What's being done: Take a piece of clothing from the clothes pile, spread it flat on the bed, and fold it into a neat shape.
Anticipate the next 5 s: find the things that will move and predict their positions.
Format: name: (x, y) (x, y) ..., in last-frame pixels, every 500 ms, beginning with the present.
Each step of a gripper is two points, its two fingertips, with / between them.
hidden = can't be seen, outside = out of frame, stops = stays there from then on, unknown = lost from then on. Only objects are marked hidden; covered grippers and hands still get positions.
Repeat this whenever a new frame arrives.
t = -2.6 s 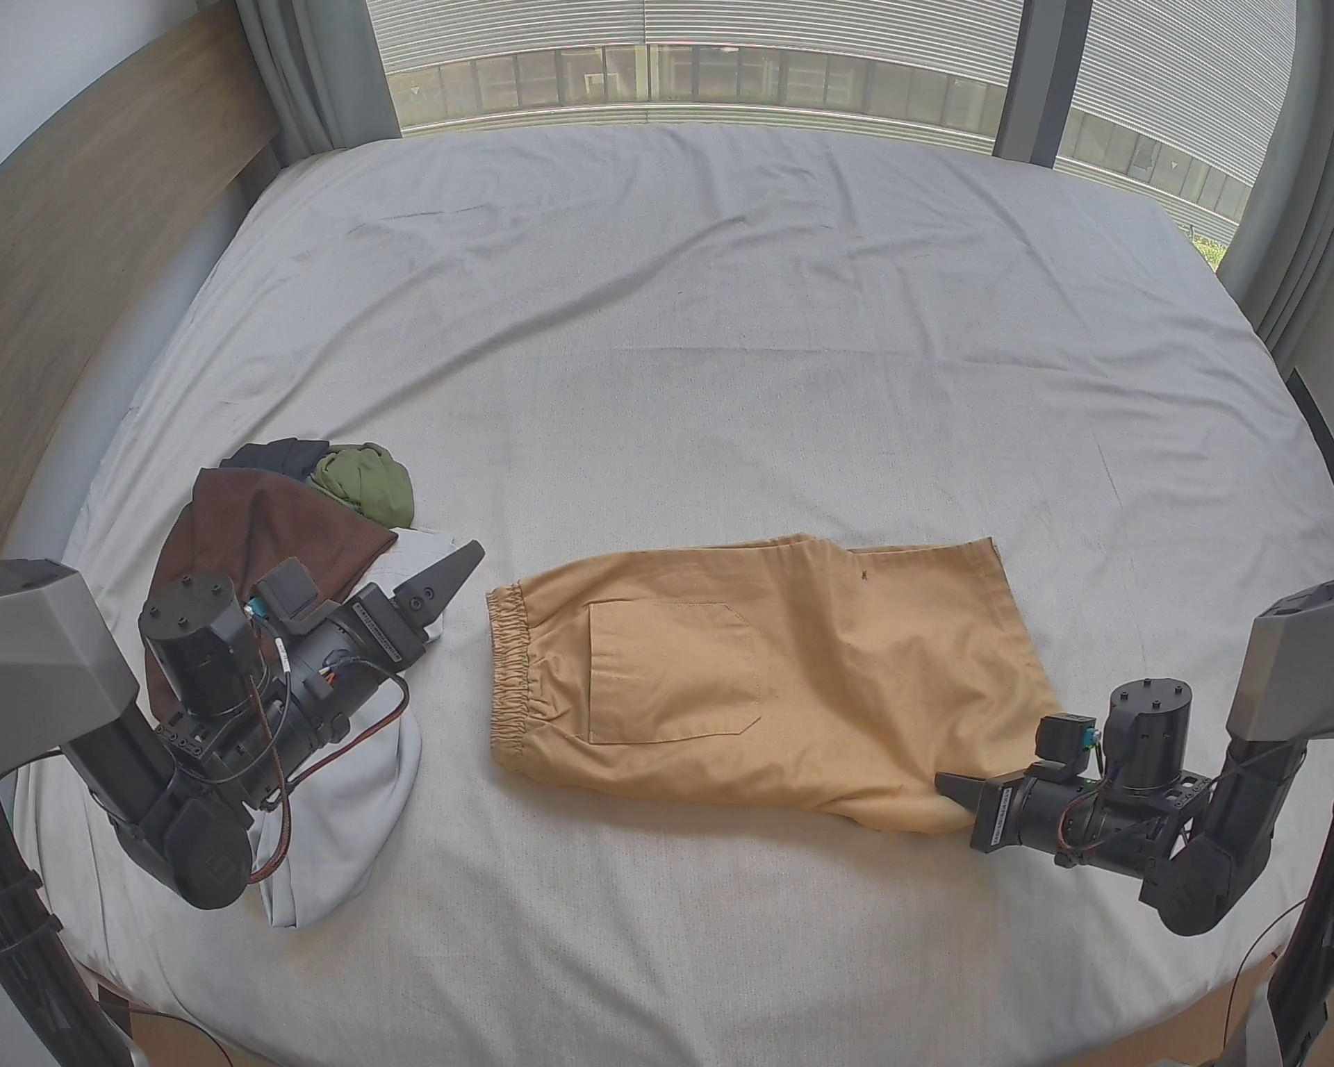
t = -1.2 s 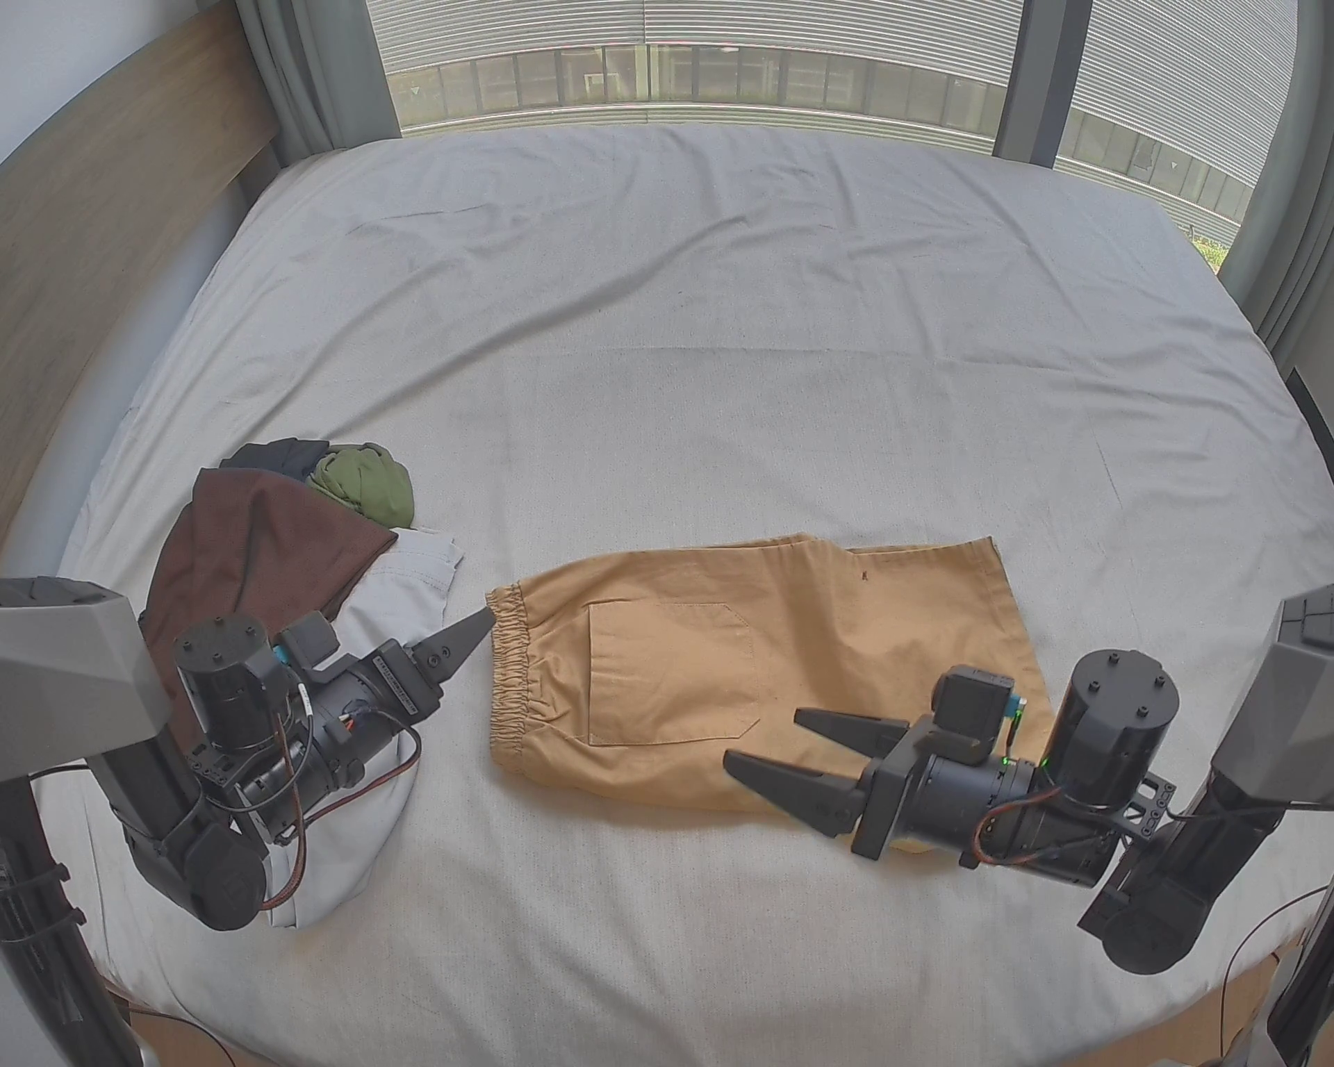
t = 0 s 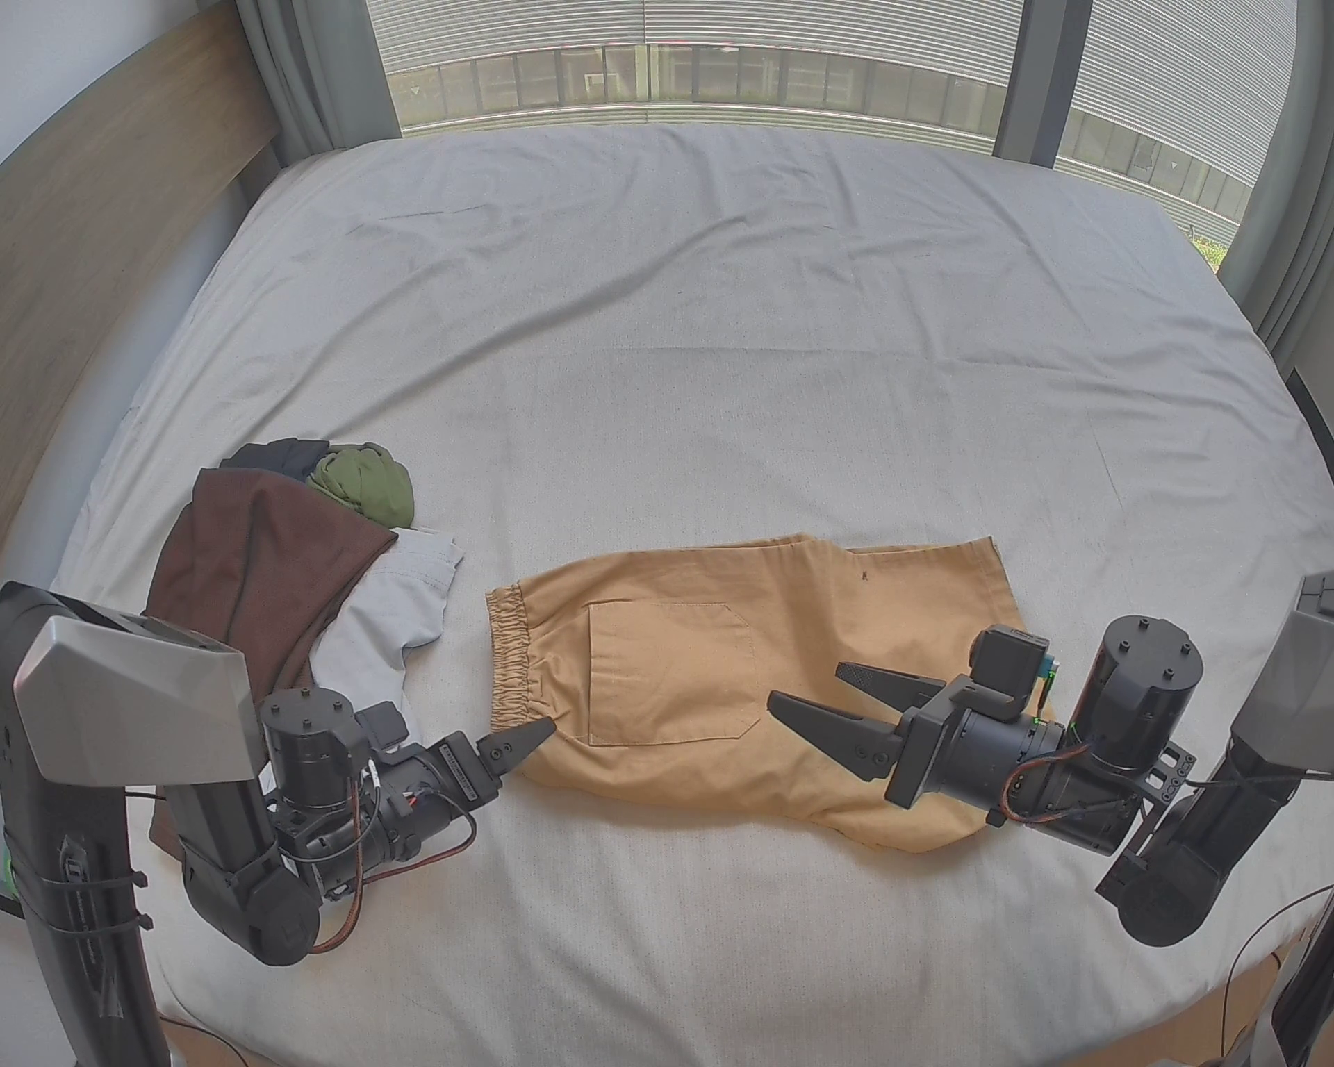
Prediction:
tan shorts: (775, 681) (775, 681) (775, 681) (775, 681) (777, 679) (752, 687) (711, 694) (677, 700) (688, 704) (718, 703) (742, 702)
robot's left gripper: (487, 759)/(550, 724) (518, 766)/(580, 728) (521, 724)/(575, 673) (529, 713)/(582, 660) (543, 685)/(551, 677) (517, 684)/(527, 675) (444, 673)/(453, 663) (398, 673)/(406, 663) (471, 678)/(481, 671) (539, 655)/(550, 649) (606, 657)/(619, 653)
robot's right gripper: (776, 691)/(844, 662) (775, 694)/(843, 664) (772, 700)/(840, 667) (769, 708)/(839, 672) (768, 712)/(838, 675) (771, 717)/(841, 681) (772, 716)/(842, 681) (769, 719)/(839, 684) (775, 711)/(845, 677) (786, 698)/(855, 667) (809, 675)/(876, 649)

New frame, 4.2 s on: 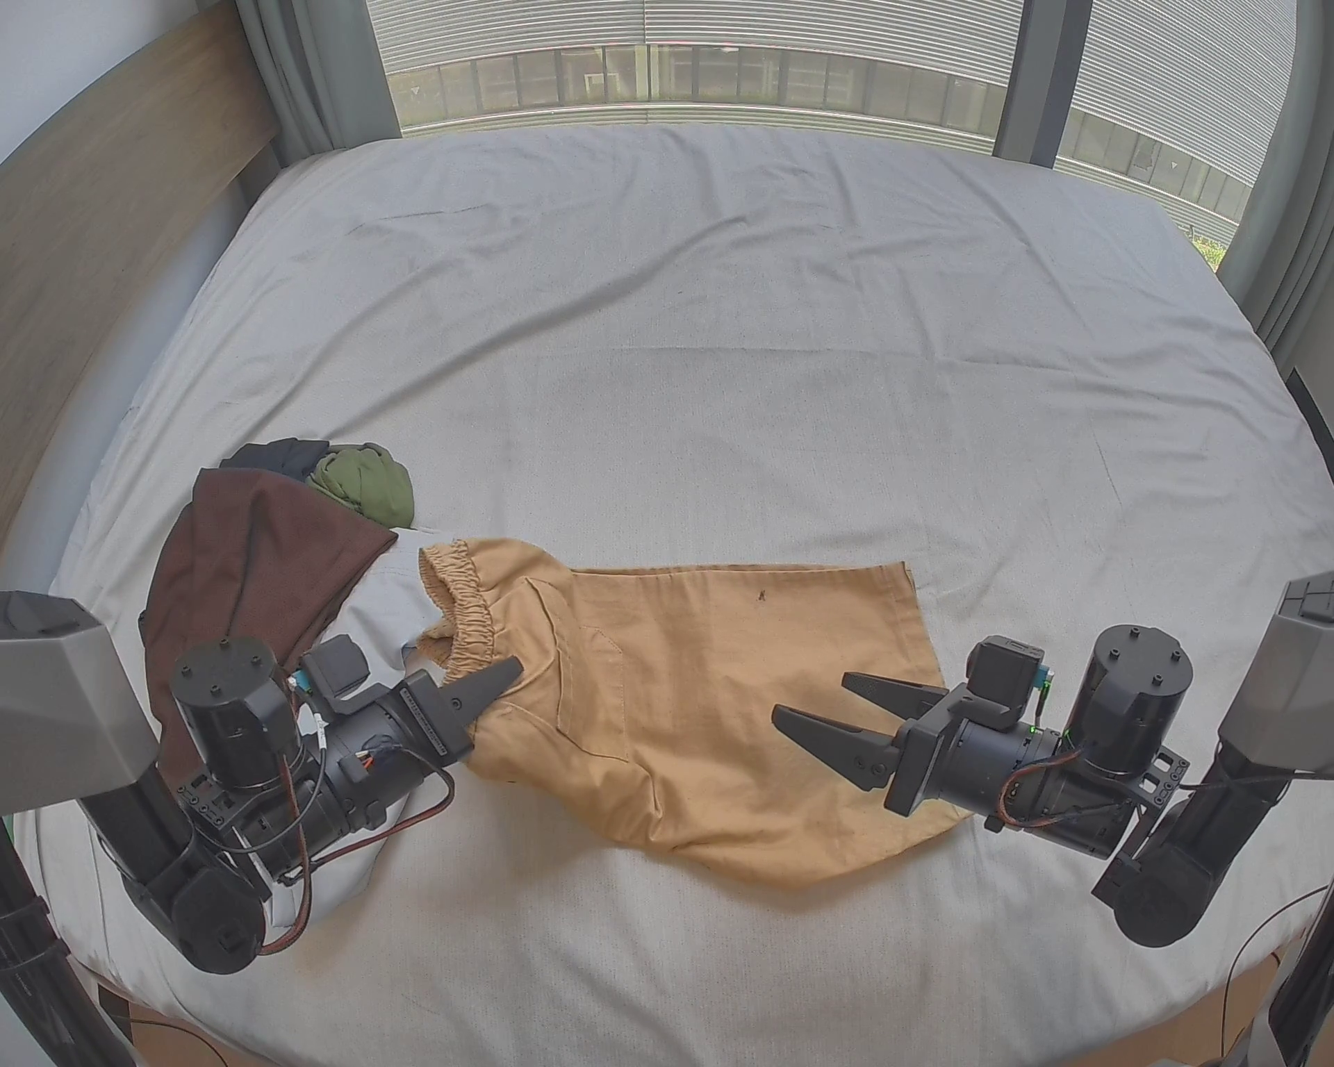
tan shorts: (700, 704) (730, 702) (750, 702) (771, 702) (792, 702) (807, 706) (809, 715) stops
robot's left gripper: (504, 672)/(515, 665) (568, 653)/(581, 649) (628, 653)/(642, 649) (701, 636)/(715, 633) (769, 635)/(784, 632) (826, 648)/(841, 644) (824, 673)/(846, 668) (761, 699)/(847, 685) (664, 624)/(748, 603) (464, 560)/(526, 560) (401, 626)/(474, 683)
robot's right gripper: (780, 705)/(849, 673) (796, 687)/(864, 658) (816, 667)/(883, 643) (868, 590)/(930, 581) (912, 547)/(971, 547) (931, 527)/(989, 531) (933, 522)/(991, 527) (932, 526)/(990, 531) (924, 541)/(982, 544) (890, 576)/(952, 570) (884, 604)/(946, 596)

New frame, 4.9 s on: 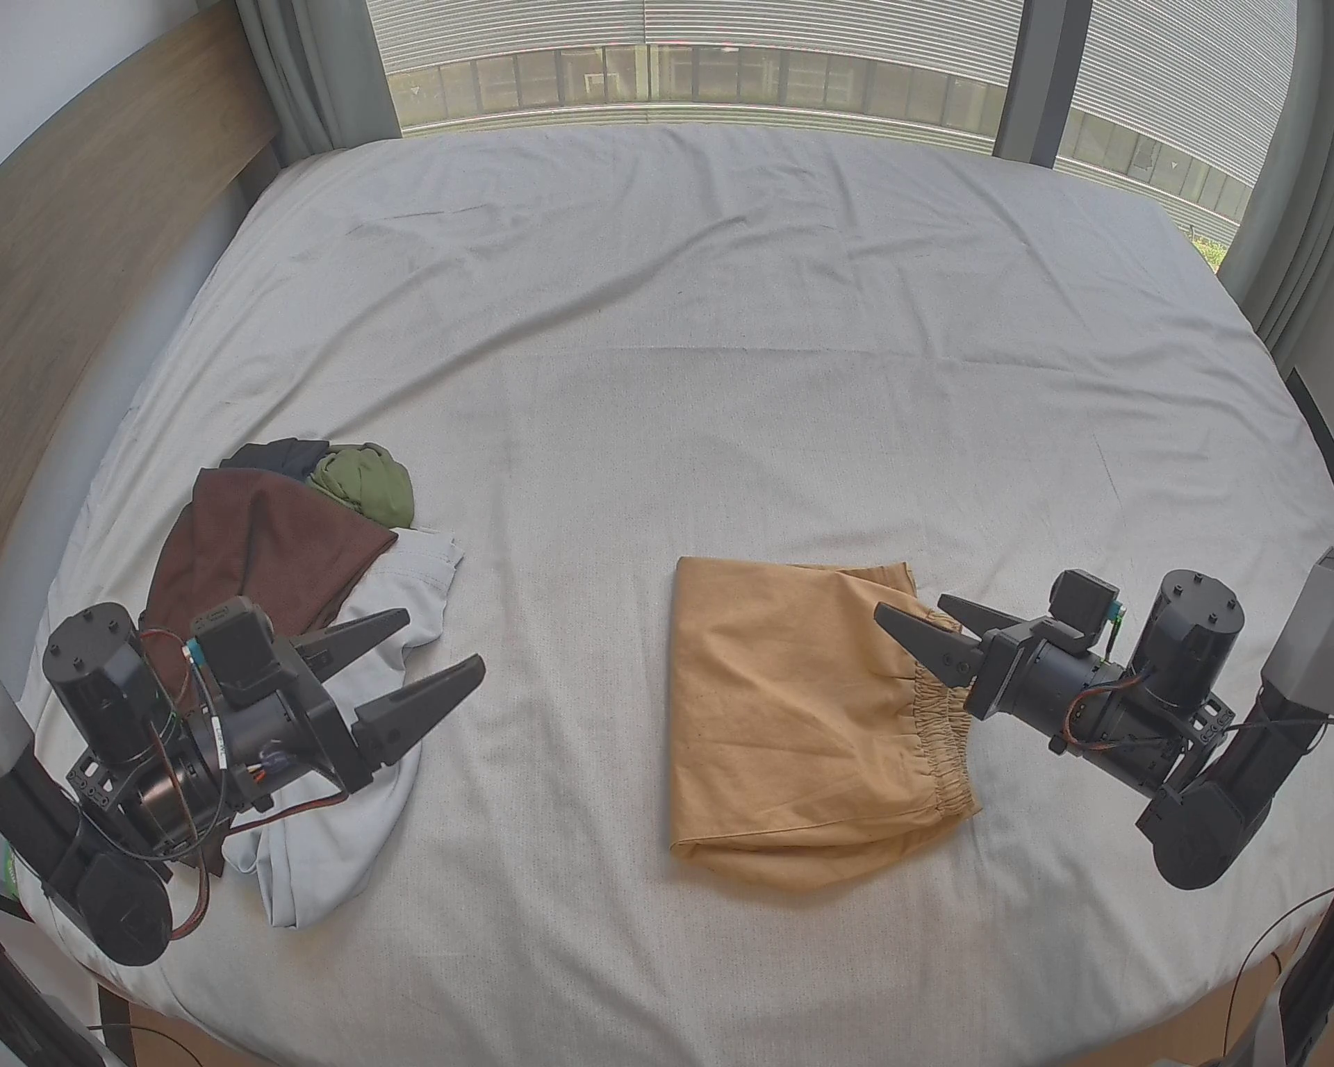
tan shorts: (813, 717) (813, 717) (813, 717) (813, 717) (813, 717) (811, 714) (807, 710) (800, 702) (782, 667) (759, 600) (743, 532)
robot's left gripper: (404, 613)/(476, 663) (395, 669)/(467, 754) (394, 701)/(465, 785) (399, 711)/(469, 797) (399, 712)/(470, 798) (400, 714)/(471, 799) (400, 714)/(471, 799) (397, 704)/(468, 790) (400, 706)/(471, 792) (405, 715)/(476, 802) (416, 728)/(486, 816)
robot's right gripper: (883, 603)/(945, 594) (893, 607)/(957, 593) (917, 710)/(987, 685) (922, 781)/(992, 758) (897, 809)/(963, 798) (875, 765)/(936, 766) (891, 785)/(902, 785) (867, 733)/(878, 732) (846, 653)/(856, 652) (823, 542)/(832, 542) (804, 428)/(814, 433)

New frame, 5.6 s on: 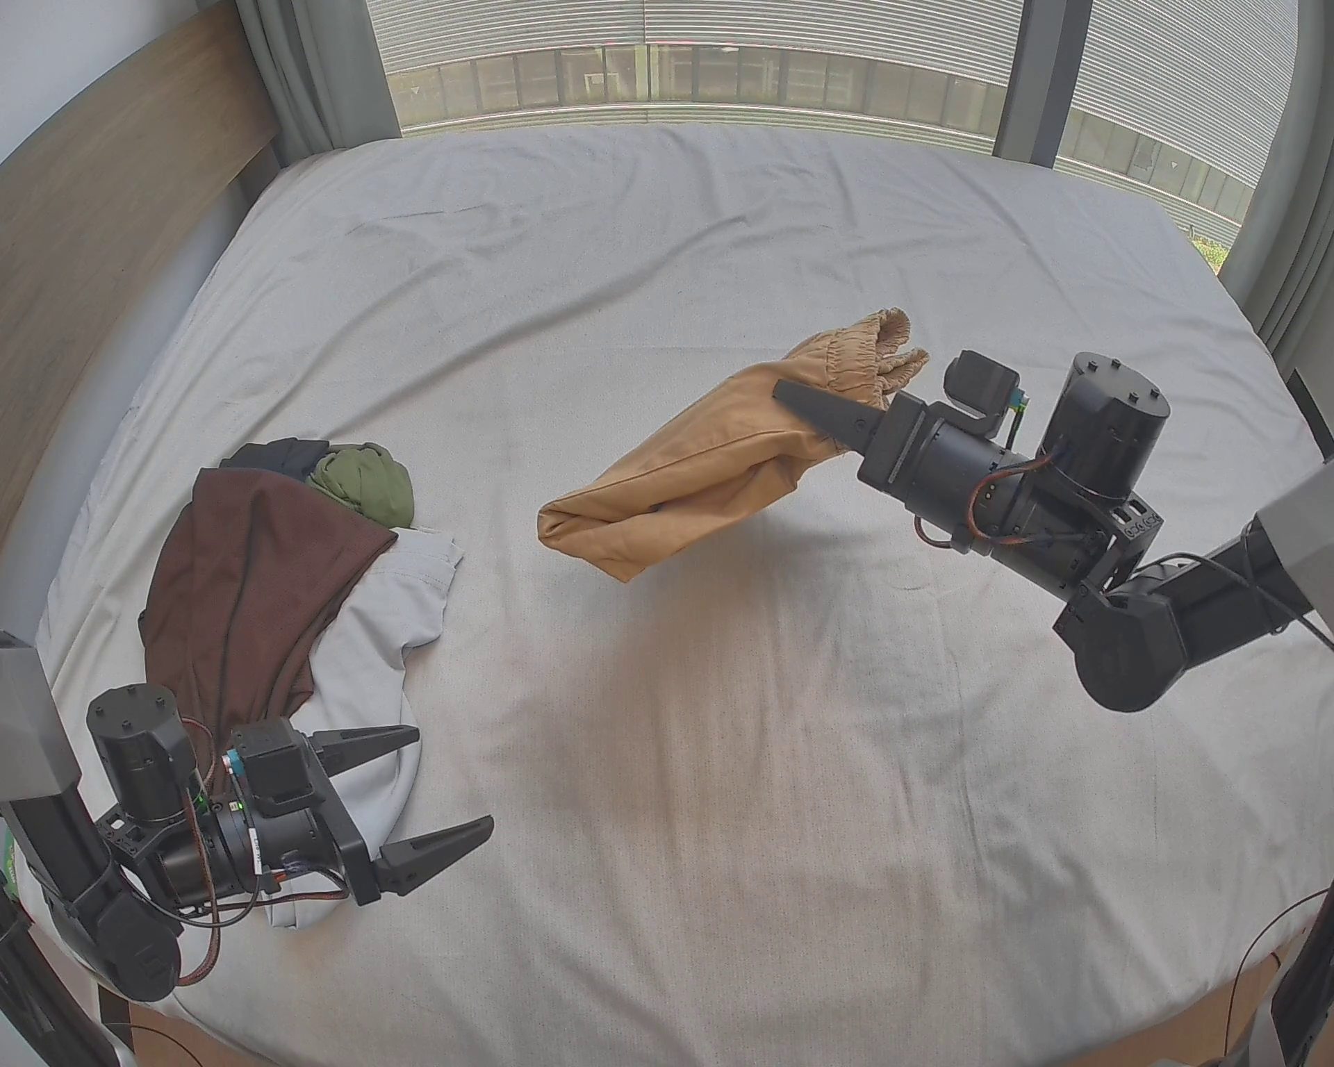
tan shorts: (725, 450) (704, 406) (713, 427) (730, 463) (747, 499) (750, 508) stops
robot's left gripper: (417, 733)/(487, 821) (416, 738)/(486, 826) (417, 745)/(487, 833) (420, 753)/(490, 842) (422, 754)/(491, 844) (421, 752)/(491, 841) (418, 747)/(487, 835) (417, 749)/(487, 837) (417, 753)/(487, 840) (411, 743)/(481, 829) (340, 660)/(406, 763)
robot's right gripper: (782, 380)/(792, 386) (749, 337)/(760, 344) (750, 373)/(762, 377) (795, 525)/(807, 526) (820, 543)/(832, 544) (740, 618)/(803, 614) (635, 630)/(708, 612) (675, 521)/(745, 520) (690, 564)/(757, 563) (694, 506)/(767, 508) (895, 495)/(959, 479)

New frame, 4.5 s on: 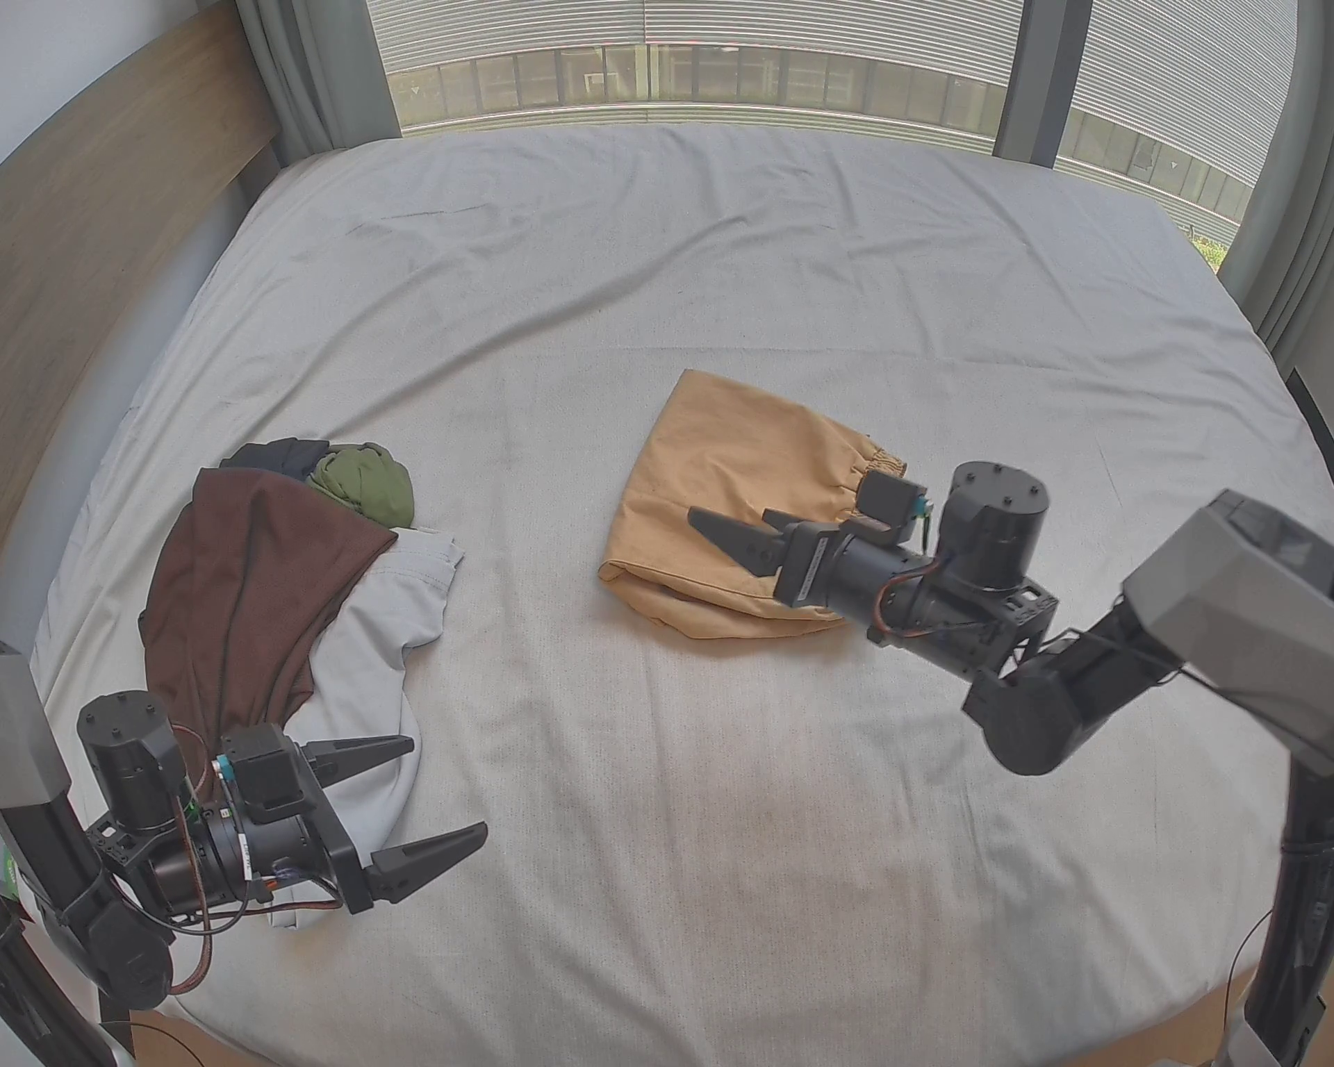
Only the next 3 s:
robot's left gripper: (411, 743)/(481, 829) (340, 660)/(406, 763) (267, 831)/(315, 973) (210, 976)/outside (95, 885)/(173, 1033) (64, 891)/(160, 950) (58, 892)/(153, 946)
robot's right gripper: (694, 506)/(767, 508) (895, 495)/(959, 479) (1187, 550)/(1212, 506) (1328, 717)/outside (1258, 887)/(1320, 826) (1263, 885)/(1331, 840) (1262, 886)/(1331, 840)

